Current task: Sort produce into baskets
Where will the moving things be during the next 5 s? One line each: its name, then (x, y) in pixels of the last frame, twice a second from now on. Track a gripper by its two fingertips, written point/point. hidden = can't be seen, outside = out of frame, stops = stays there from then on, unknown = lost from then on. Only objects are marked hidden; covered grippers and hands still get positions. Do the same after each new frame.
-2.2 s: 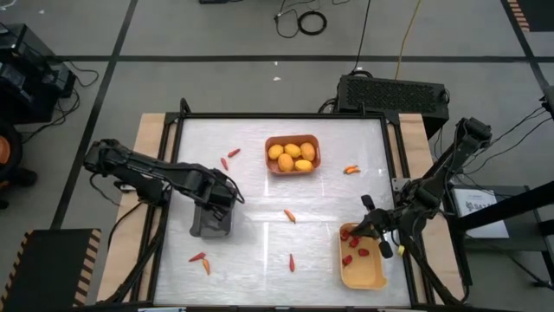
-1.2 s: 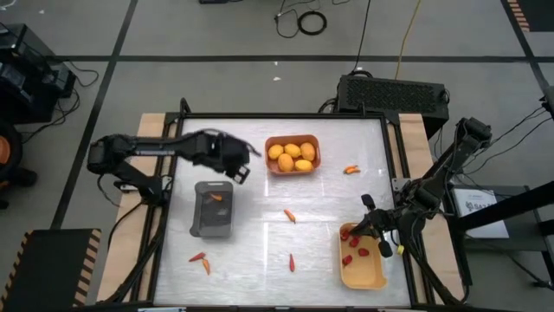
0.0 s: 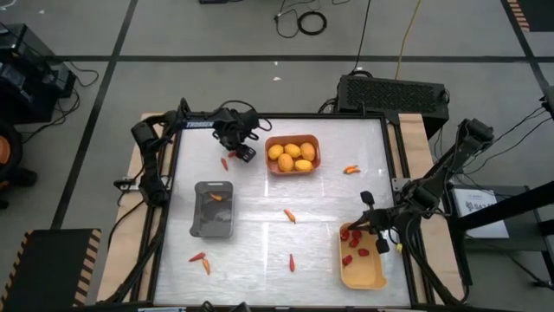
red chili pepper: (234, 153) (235, 153) (227, 164) hidden hidden hidden hidden (225, 213) stops
robot's left gripper: (233, 150)/(241, 156) (236, 151)/(237, 152) (234, 159)/(235, 160) (220, 182)/(221, 183) (216, 199)/(217, 200) (214, 204)/(218, 208) (210, 218)/(217, 224) (198, 255)/(204, 261) (190, 261)/(194, 270) (189, 255)/(192, 263) (189, 255)/(192, 263)
robot's right gripper: (348, 229)/(348, 228) (347, 228)/(347, 228) (347, 228)/(347, 228) (347, 229)/(347, 229) (347, 235)/(347, 235) (345, 239)/(345, 239) stops

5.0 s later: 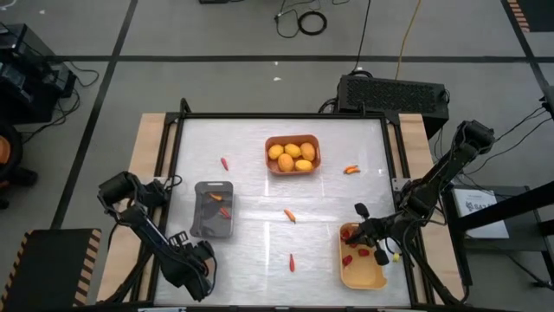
red chili pepper: hidden hidden (215, 245) hidden hidden hidden (224, 211) stops
robot's left gripper: (189, 255)/(192, 263) (191, 258)/(191, 259) (210, 261)/(210, 261) (212, 214)/(212, 214) (214, 210)/(214, 210) (211, 203)/(217, 208) (285, 177)/(289, 183) (338, 156)/(341, 163) (356, 159)/(360, 168) (348, 161)/(352, 171) (344, 163)/(348, 173)
robot's right gripper: (345, 243)/(345, 243) (345, 243)/(345, 243) (345, 243)/(345, 243) (352, 252)/(352, 252) (367, 248)/(367, 248) (371, 243)/(371, 243) (371, 243)/(371, 243) (366, 240)/(366, 239) (364, 237)/(364, 237) (361, 234)/(361, 234) (359, 230)/(359, 230)

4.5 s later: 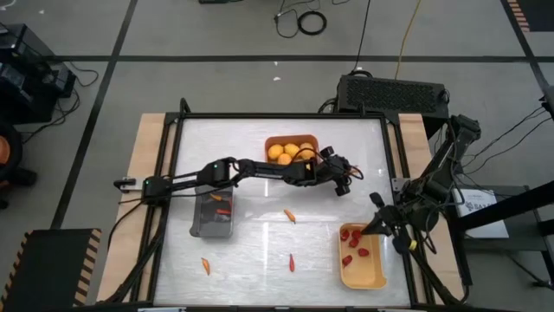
orange chili pepper: (353, 171) (353, 172) (353, 173) (353, 173) hidden hidden hidden hidden hidden (214, 208) (214, 208)
orange chili pepper: (351, 168) (349, 164) (347, 161) stops
robot's left gripper: (348, 161)/(352, 171) (344, 163)/(348, 173) (345, 168)/(347, 172) (346, 178)/(346, 178) (299, 185)/(299, 185) (259, 196)/(259, 196) (207, 198)/(207, 199) (210, 200)/(212, 203) (234, 199)/(239, 203) (299, 194)/(301, 201) (310, 199)/(311, 205)

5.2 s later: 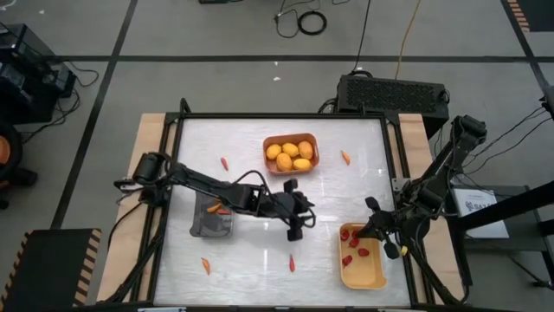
robot's left gripper: (315, 205)/(316, 216) (315, 230)/(313, 250) (303, 257)/(296, 274) (298, 252)/(290, 268) (295, 253)/(287, 267) (292, 257)/(288, 265) (290, 259)/(289, 261) (273, 239)/(273, 239) (226, 195)/(226, 195) (207, 200)/(207, 201) (208, 198)/(209, 204)
robot's right gripper: (355, 237)/(355, 236) (356, 237)/(355, 237) (355, 239)/(355, 238) (352, 235)/(352, 235) (349, 230)/(349, 230) (348, 228)/(348, 228) stops

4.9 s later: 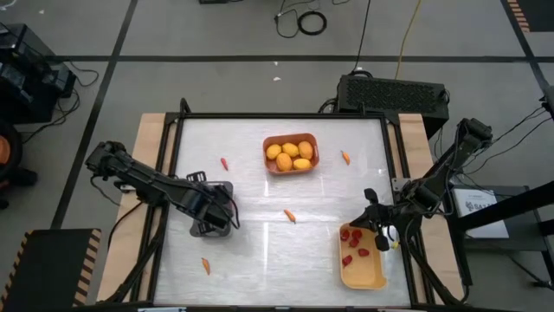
red chili pepper: (224, 164) (224, 164) (224, 164) (224, 164) (224, 164) (225, 164) (225, 163) (232, 161) (260, 158) (262, 188) hidden
robot's left gripper: (208, 200)/(209, 203) (217, 198)/(219, 207) (271, 195)/(273, 204) (245, 165)/(252, 167) (228, 157)/(236, 157) (224, 164)/(231, 163) (222, 165)/(229, 164) (230, 162)/(231, 162) (265, 148)/(265, 148) (271, 194)/(272, 194) (238, 206)/(239, 207)

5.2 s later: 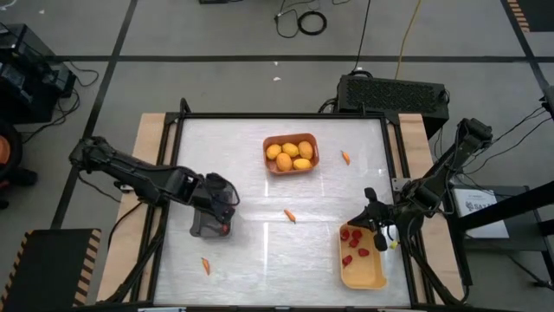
robot's left gripper: (225, 207)/(225, 207) (214, 209)/(218, 212) (232, 214)/(236, 217) (266, 224)/(266, 229) (237, 272)/(239, 274) (216, 277)/(220, 278) (205, 273)/(209, 274) (207, 265)/(211, 266) (202, 265)/(209, 267) (201, 267)/(212, 270) (206, 271)/(210, 273)

